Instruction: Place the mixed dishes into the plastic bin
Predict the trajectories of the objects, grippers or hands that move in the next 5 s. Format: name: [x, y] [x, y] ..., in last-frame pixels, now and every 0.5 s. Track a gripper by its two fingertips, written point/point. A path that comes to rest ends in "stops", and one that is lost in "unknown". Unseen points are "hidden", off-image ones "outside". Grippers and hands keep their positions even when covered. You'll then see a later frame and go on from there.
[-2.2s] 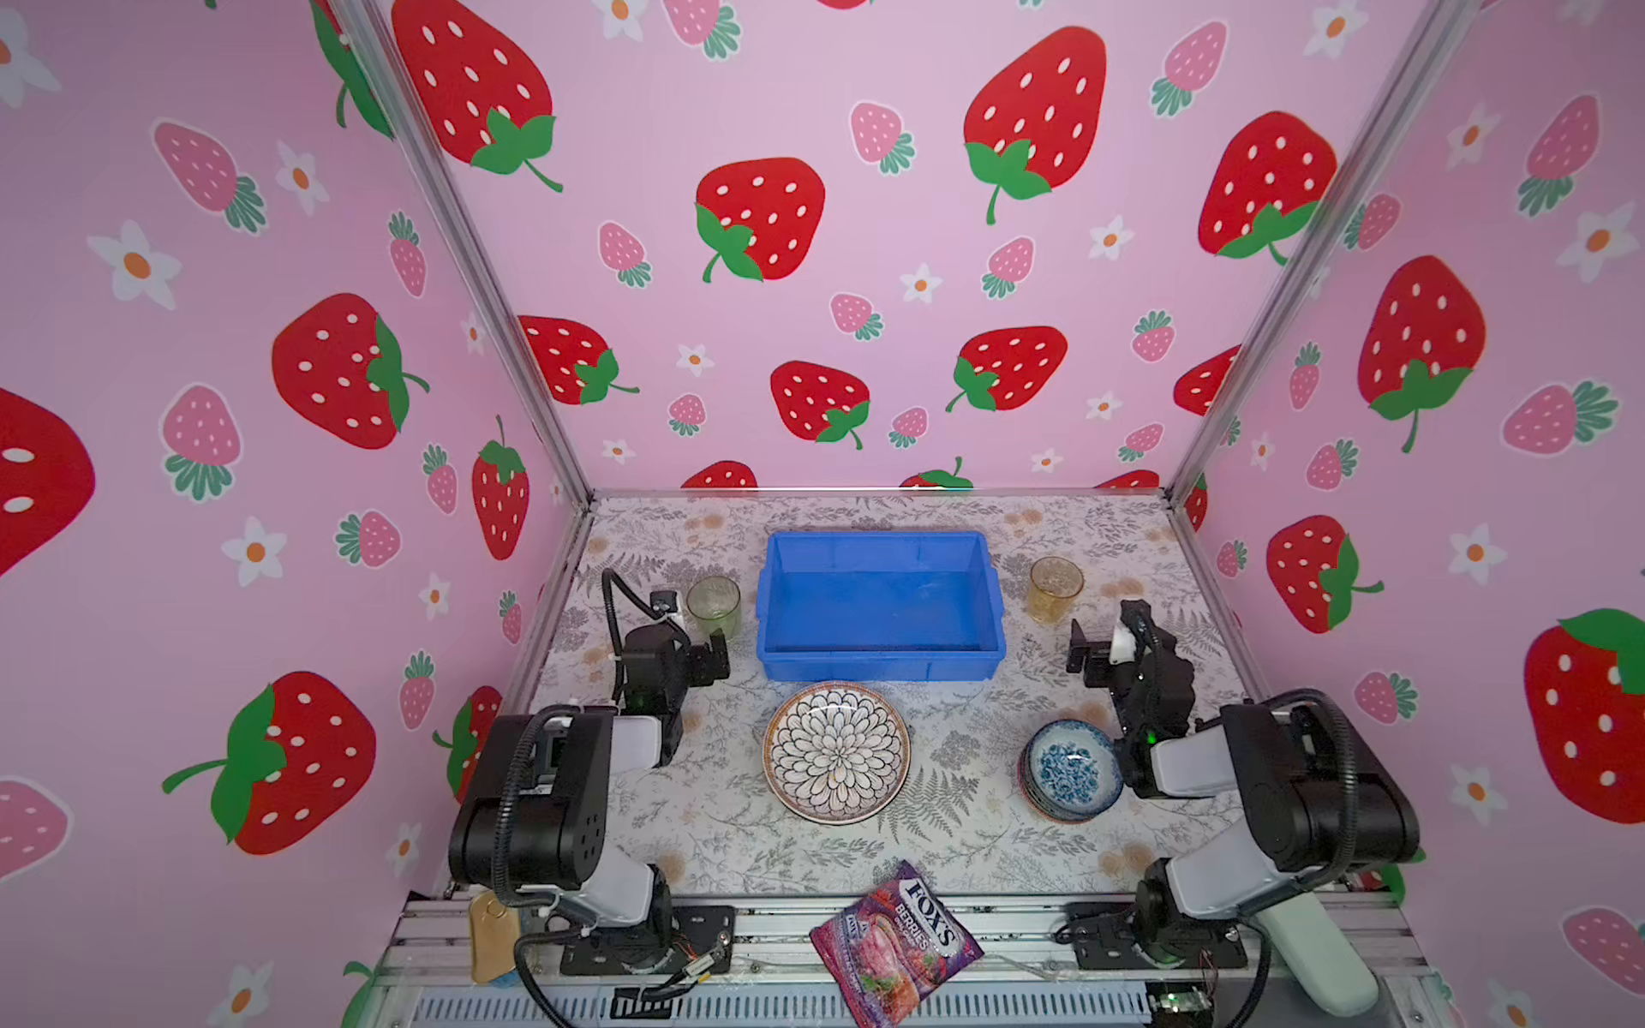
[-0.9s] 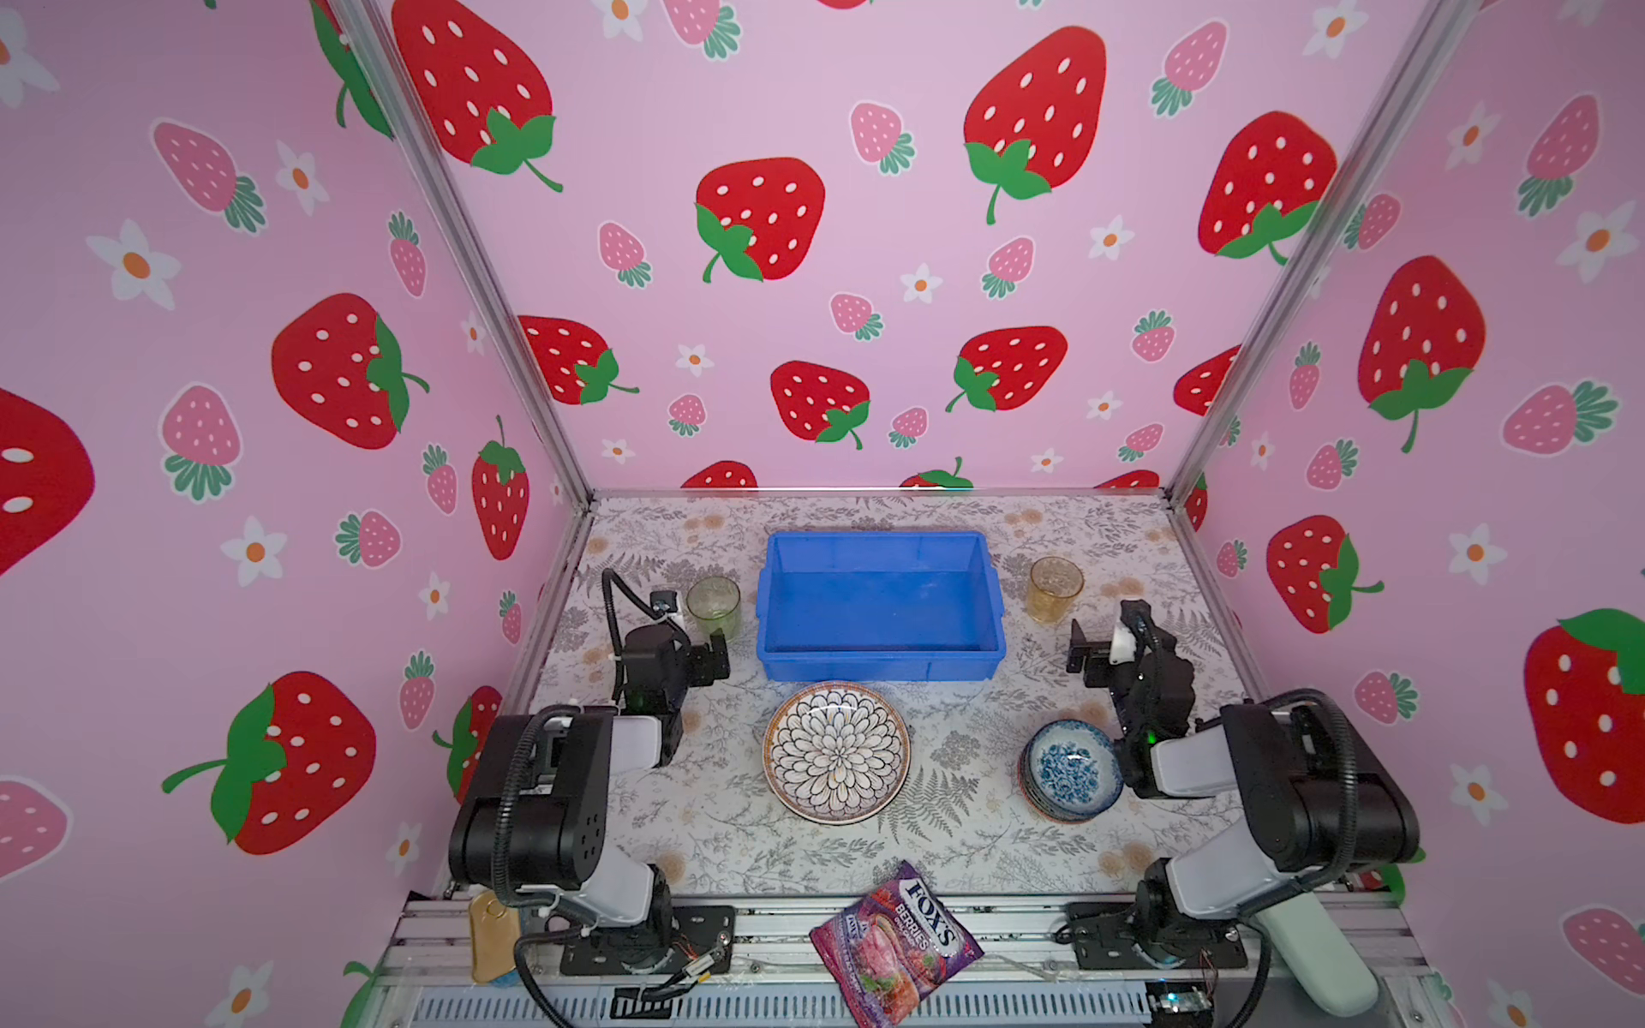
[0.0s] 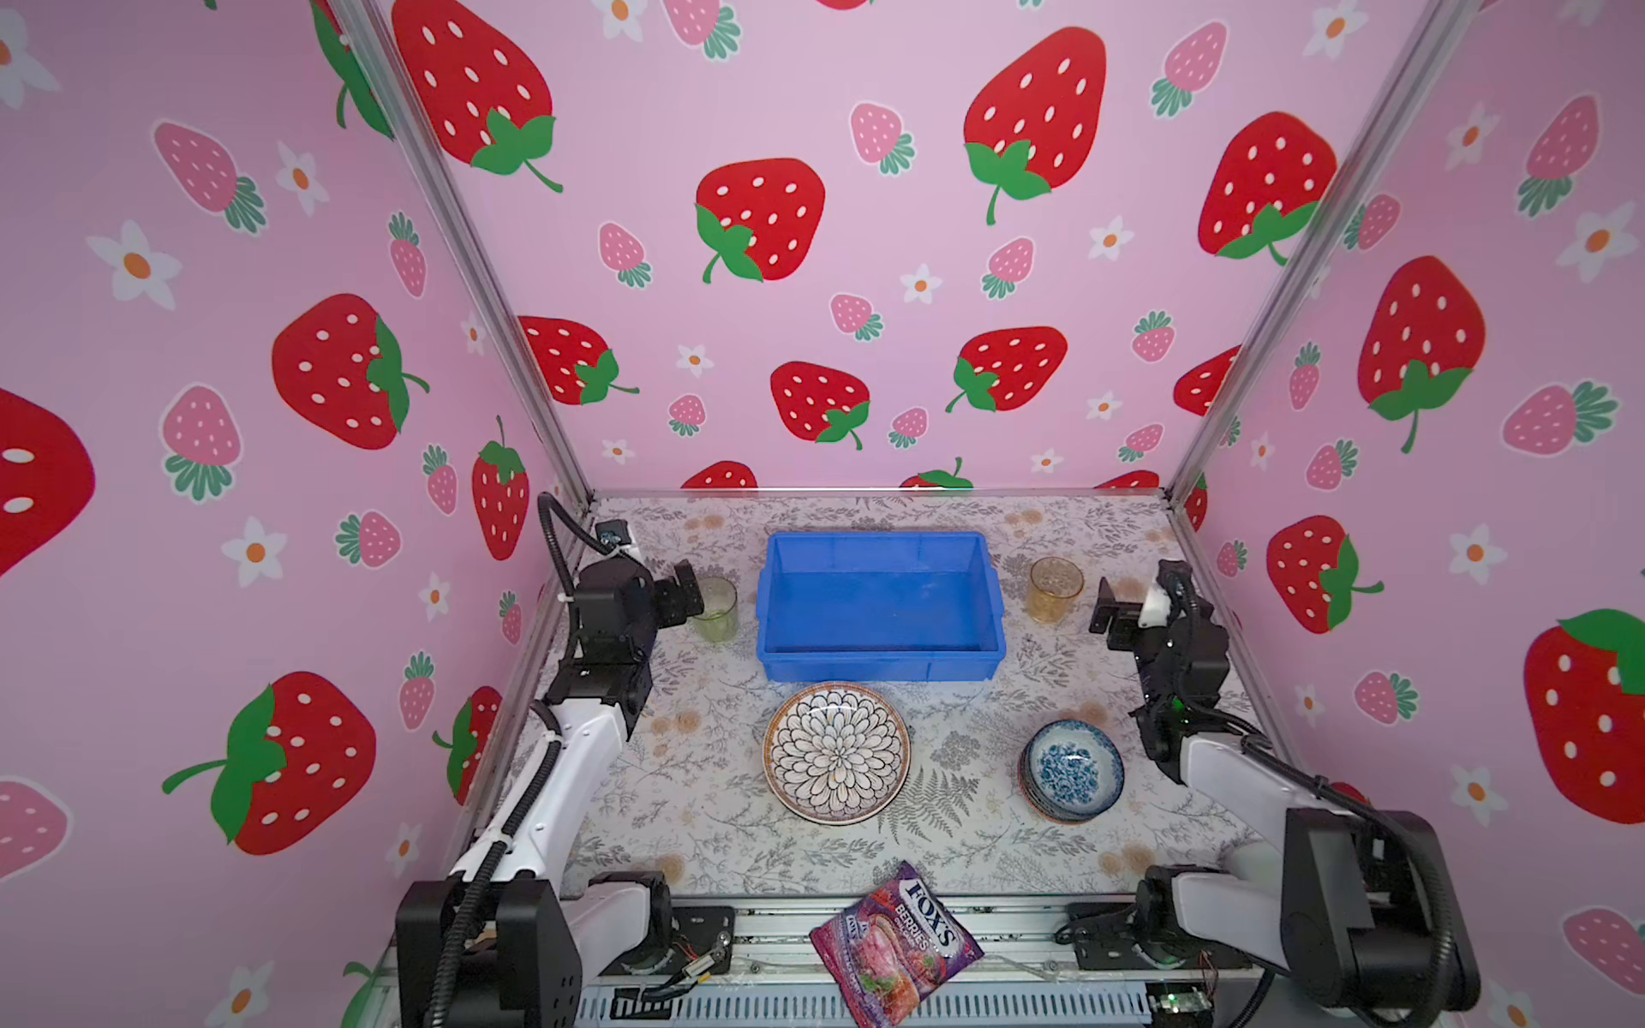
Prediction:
left gripper: [686, 563]/[668, 578] [693, 596]/[669, 600] [702, 648]/[673, 637] [739, 690]/[705, 670] [774, 726]/[735, 698] [786, 722]/[751, 692] [792, 722]/[758, 694] stops
right gripper: [1103, 578]/[1115, 607] [1036, 571]/[1057, 589] [943, 578]/[974, 583] [909, 640]/[937, 656] [879, 698]/[905, 723] [875, 722]/[901, 742] [866, 732]/[894, 750] stops

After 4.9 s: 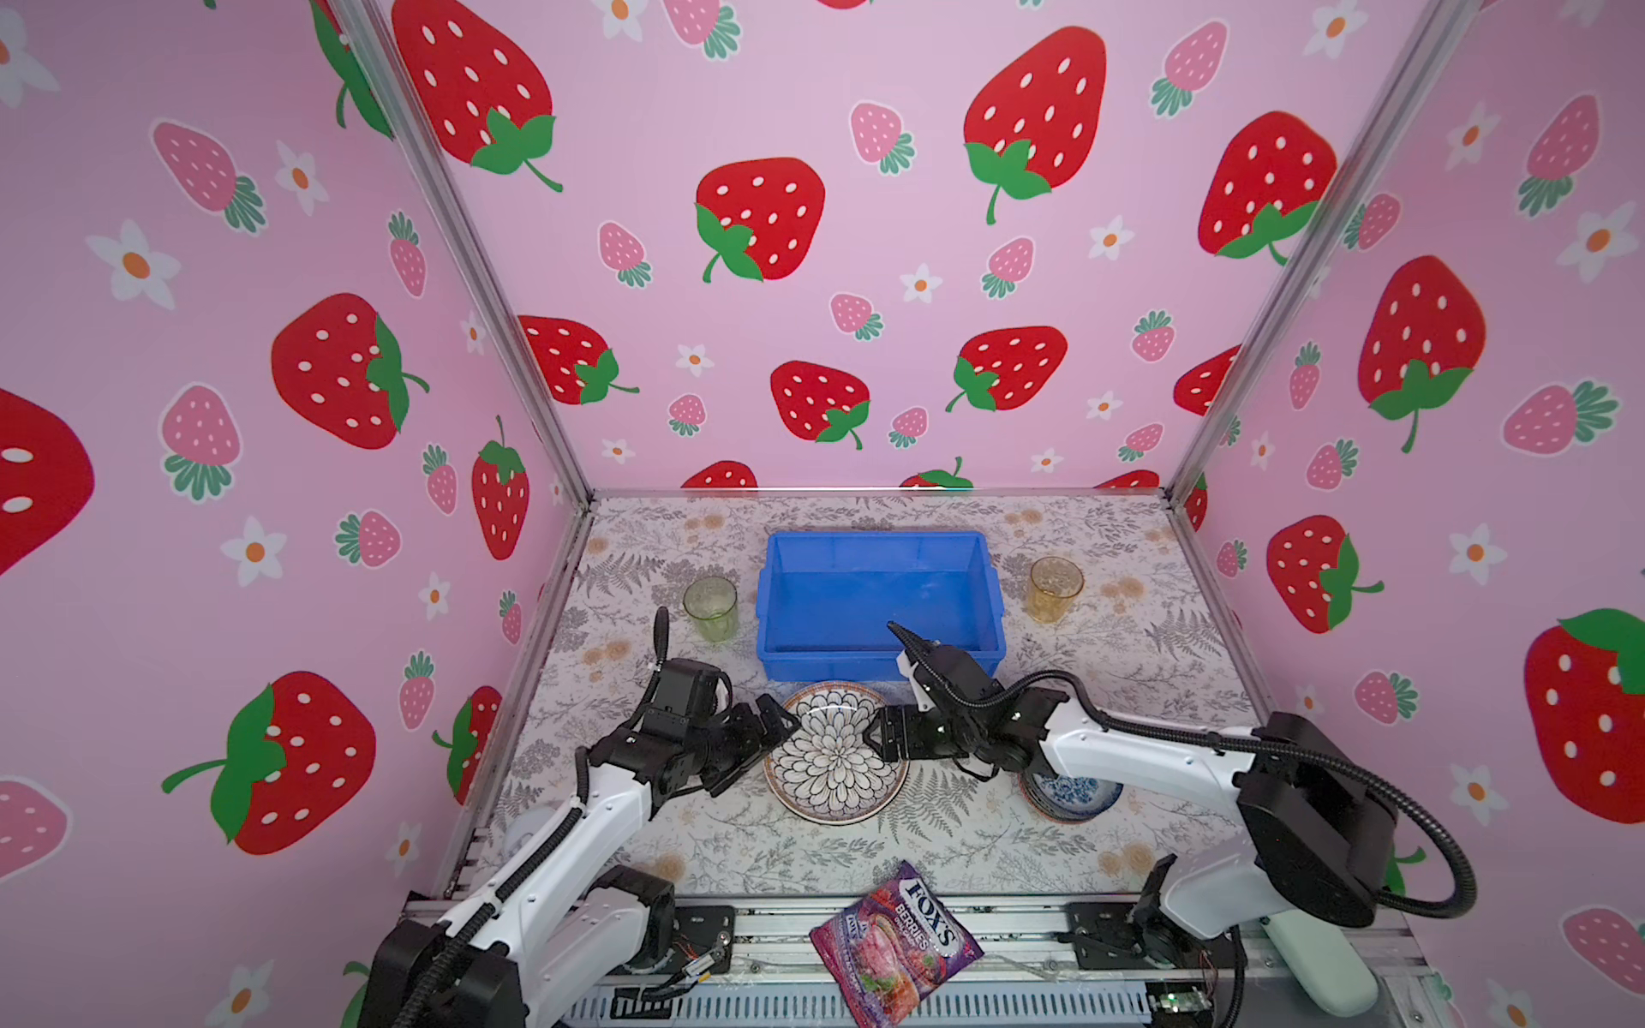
left gripper: [799, 725]/[766, 694] [799, 725]/[769, 694] [802, 725]/[769, 694] [797, 730]/[769, 699] [789, 735]/[766, 707] [781, 742]/[762, 715] [774, 749]/[757, 724] [766, 756]/[753, 732] [766, 753]/[753, 730] [771, 758]/[756, 735] [776, 763]/[761, 743]
right gripper: [861, 735]/[887, 756] [861, 735]/[884, 756] [856, 738]/[882, 756] [853, 740]/[879, 758] [851, 740]/[876, 758] [849, 739]/[876, 757] [847, 738]/[875, 756] [846, 738]/[874, 756] [846, 738]/[874, 756] [843, 735]/[874, 756] [876, 684]/[907, 709]

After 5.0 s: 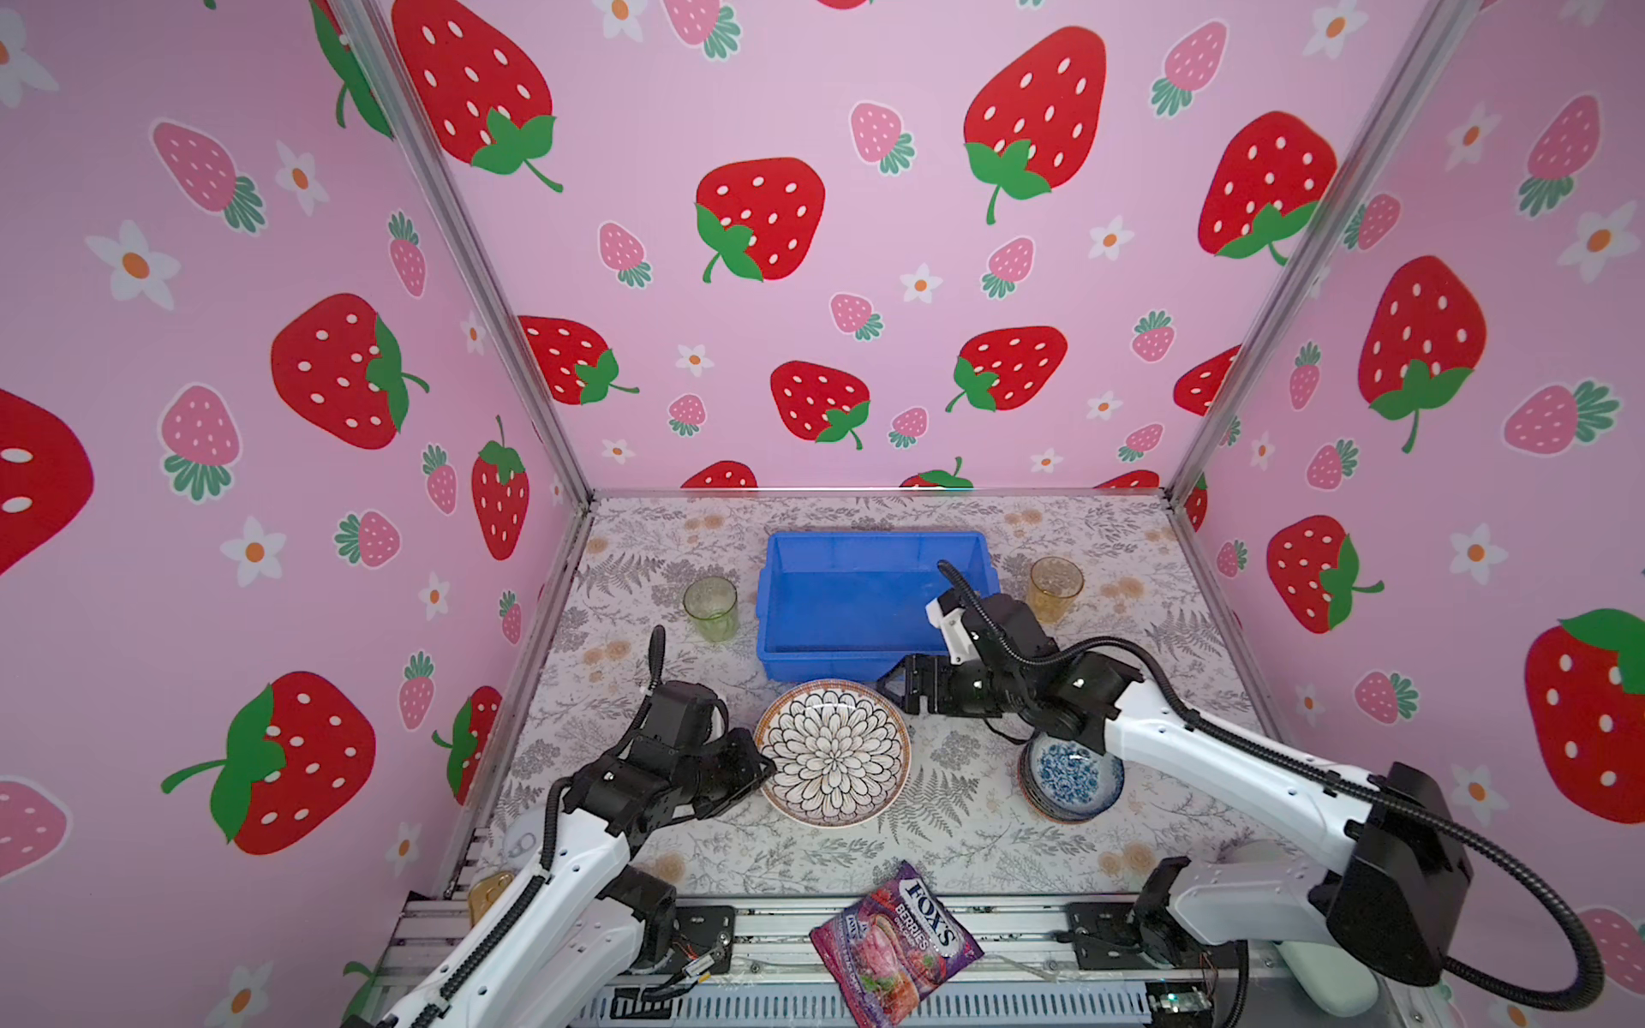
flower-patterned plate with brown rim: [833, 753] [854, 713] [873, 692] [884, 693] [884, 691] [884, 646] [868, 589] [855, 588] [848, 583] [838, 594] [840, 601]
left gripper: [776, 763]/[761, 743] [796, 724]/[782, 711] [814, 698]/[800, 685] [827, 694]/[811, 679] [833, 686]/[815, 668] [817, 637]/[779, 614] [772, 624]/[739, 604] stops
right gripper: [876, 684]/[907, 709] [910, 661]/[940, 684] [921, 668]/[949, 685] [932, 670]/[954, 685] [936, 668]/[954, 681] [937, 630]/[953, 638] [920, 582]/[935, 590] [906, 586]/[921, 593] [897, 583]/[912, 591] [887, 596]/[902, 604] [889, 603]/[905, 611]

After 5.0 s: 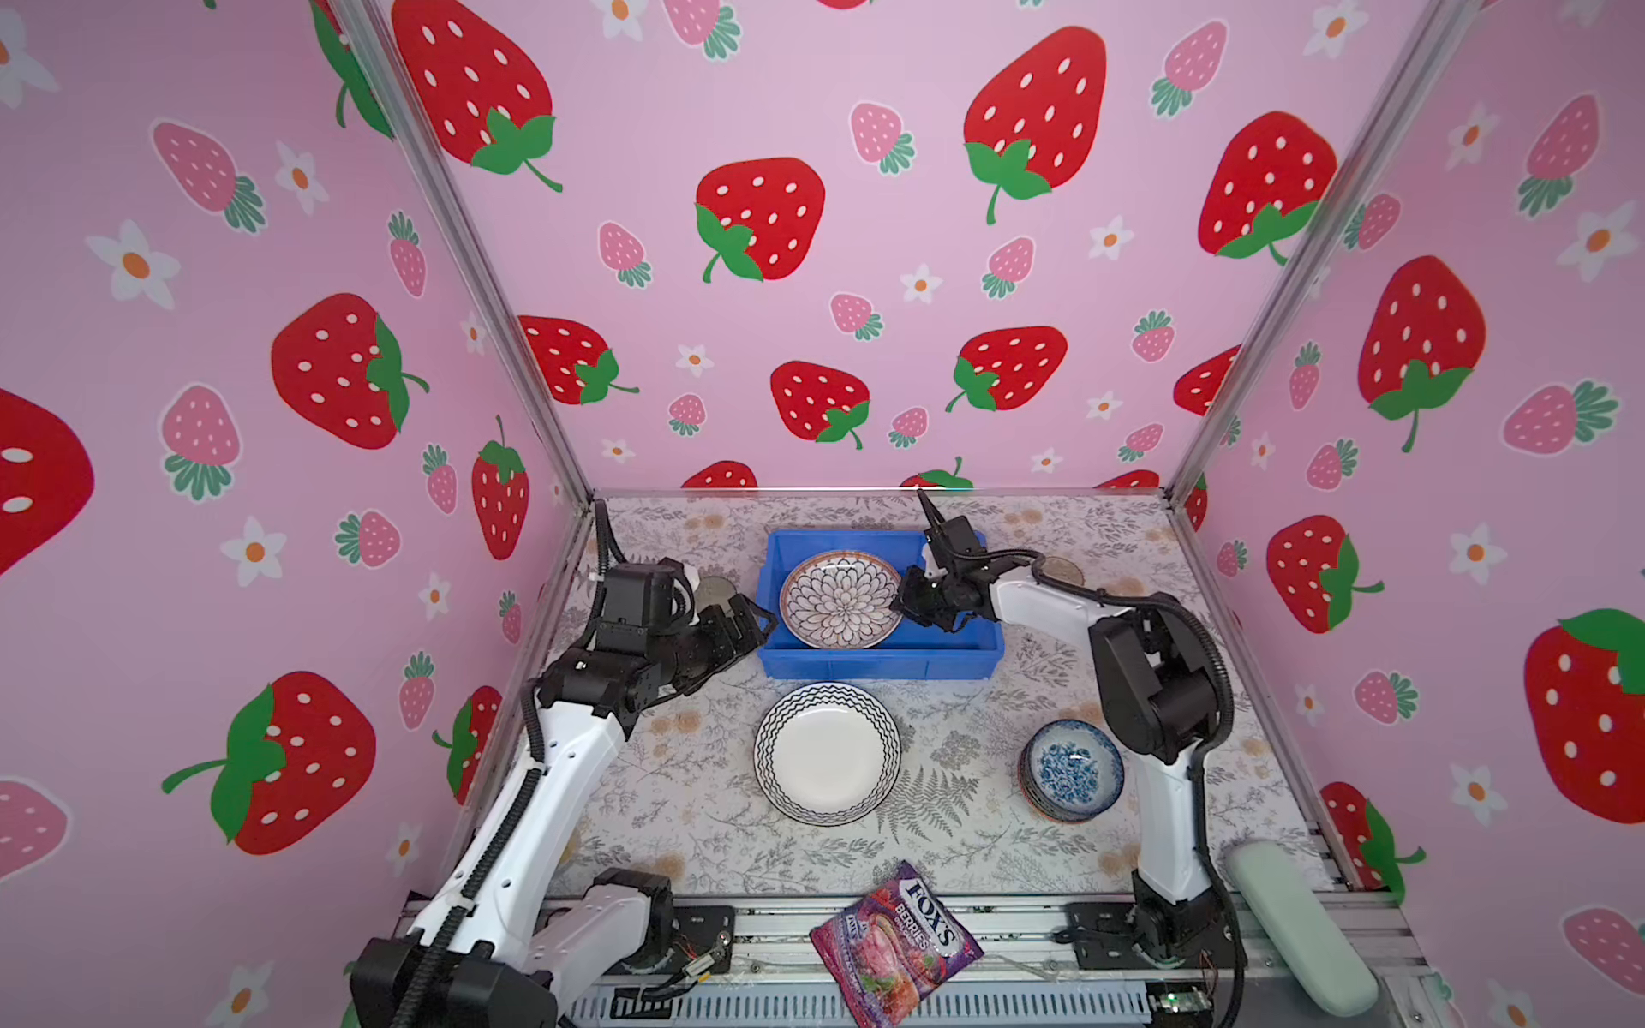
left gripper: [776, 617]/[743, 594] [778, 626]/[743, 603] [779, 630]/[741, 607] [773, 656]/[738, 629] [776, 712]/[746, 680] [788, 748]/[761, 716] [790, 755]/[766, 725] [789, 760]/[769, 732] [783, 763]/[770, 739] stops
right gripper: [889, 604]/[905, 612] [882, 597]/[902, 612] [880, 579]/[904, 596] [886, 570]/[912, 592] [888, 645]/[915, 668] [880, 733]/[909, 752] [878, 744]/[906, 761] [876, 750]/[905, 766] [876, 750]/[905, 766] [878, 746]/[906, 762] [882, 737]/[910, 754]

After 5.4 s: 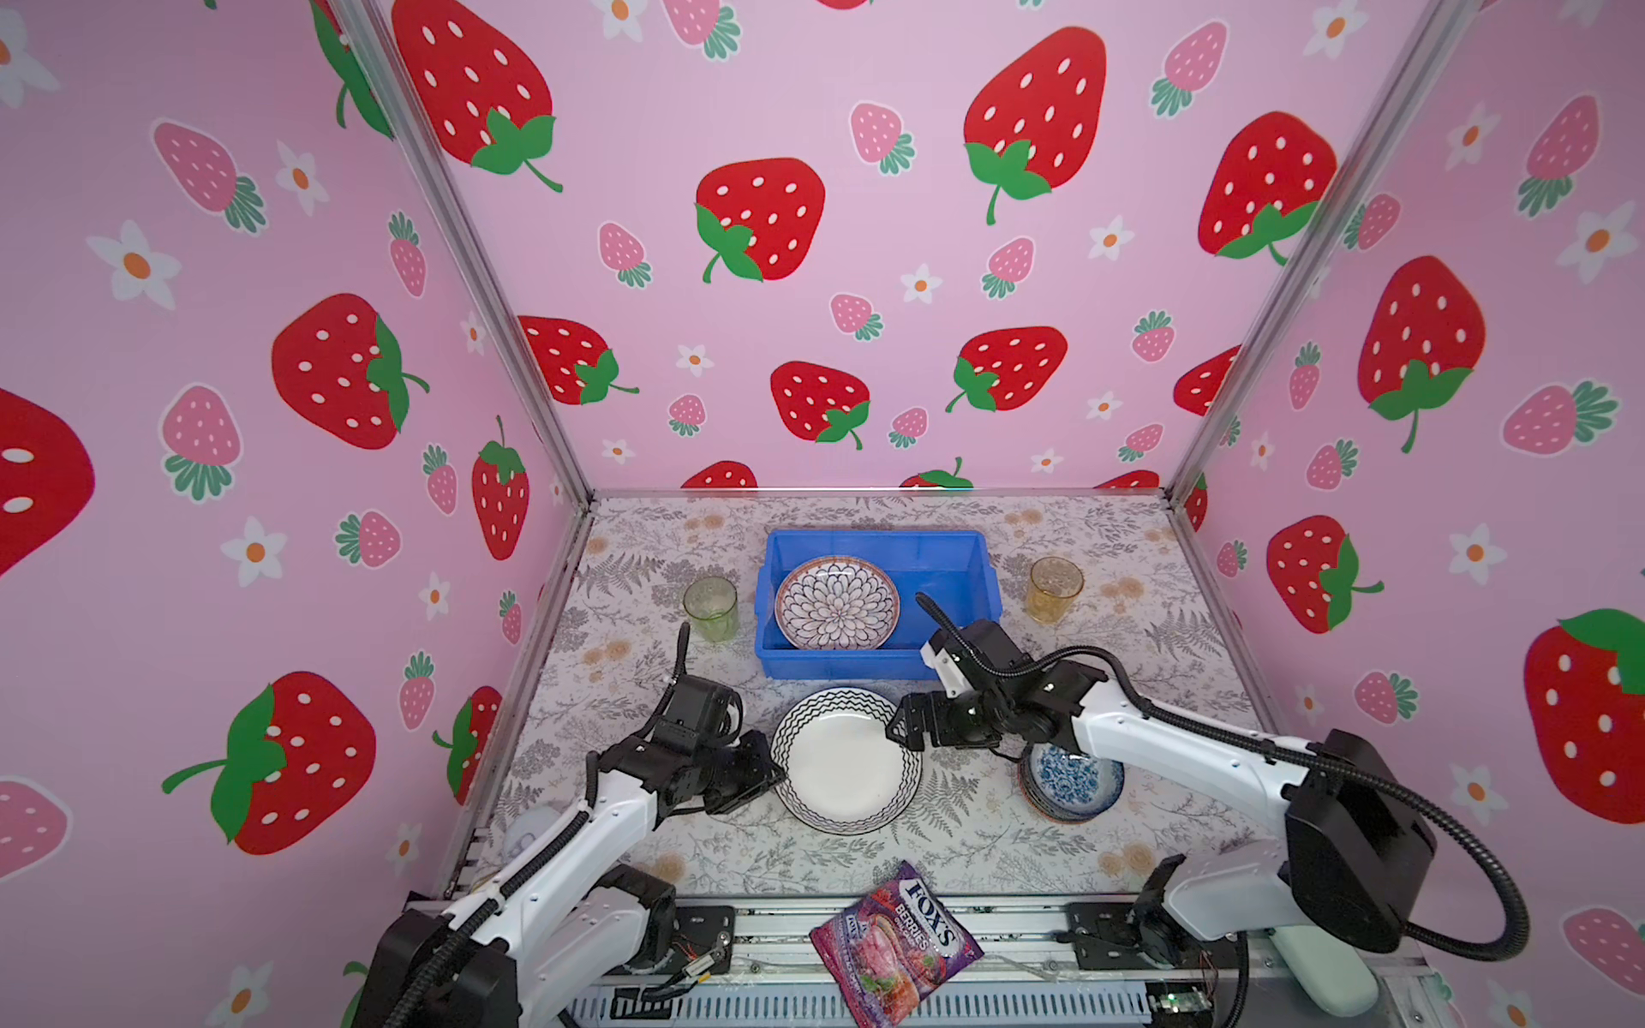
white plate with black patterned rim: [846, 761] [853, 753] [856, 748] [856, 750] [860, 746] [870, 704] [866, 626] [849, 591] [843, 581] [843, 593] [841, 599]
left gripper: [786, 774]/[774, 756] [794, 766]/[779, 750] [797, 761]/[781, 748] [799, 762]/[781, 744] [808, 739]/[781, 716] [805, 691]/[768, 669] [773, 668]/[737, 648] [764, 659]/[728, 640] stops
right gripper: [884, 730]/[912, 748] [889, 735]/[918, 750] [899, 737]/[922, 750] [906, 733]/[924, 746] [915, 725]/[932, 737] [927, 684]/[942, 693] [924, 614]/[939, 622] [903, 590]/[919, 598] [896, 586]/[911, 594] [892, 598]/[907, 605] [889, 604]/[906, 611]

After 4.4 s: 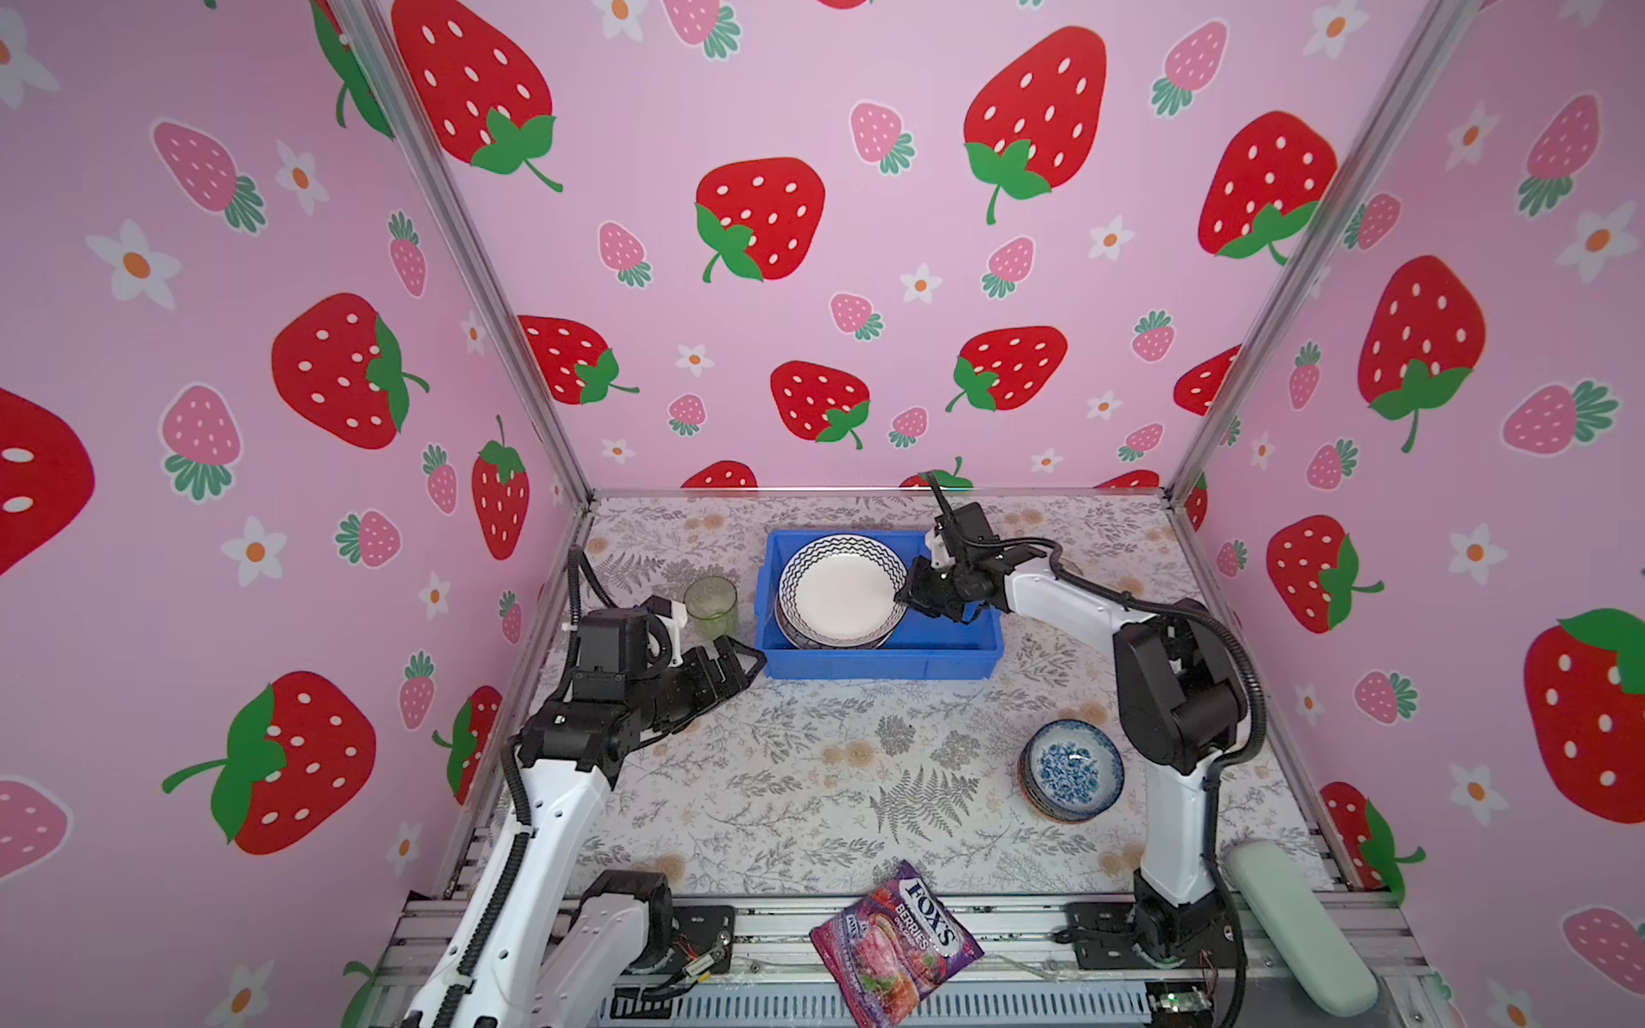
left gripper: [766, 658]/[727, 637] [769, 658]/[727, 637] [769, 660]/[729, 639] [769, 660]/[730, 640] [802, 667]/[768, 644] [892, 673]/[860, 645] [930, 674]/[904, 643] [941, 675]/[914, 644] stops
right gripper: [892, 596]/[907, 604] [892, 607]/[907, 612] [878, 596]/[899, 610] [876, 574]/[901, 590] [932, 548]/[956, 573] [1030, 643]/[1053, 668] [1083, 721]/[1099, 749] [1090, 755]/[1103, 777] [1097, 767]/[1108, 787] stops

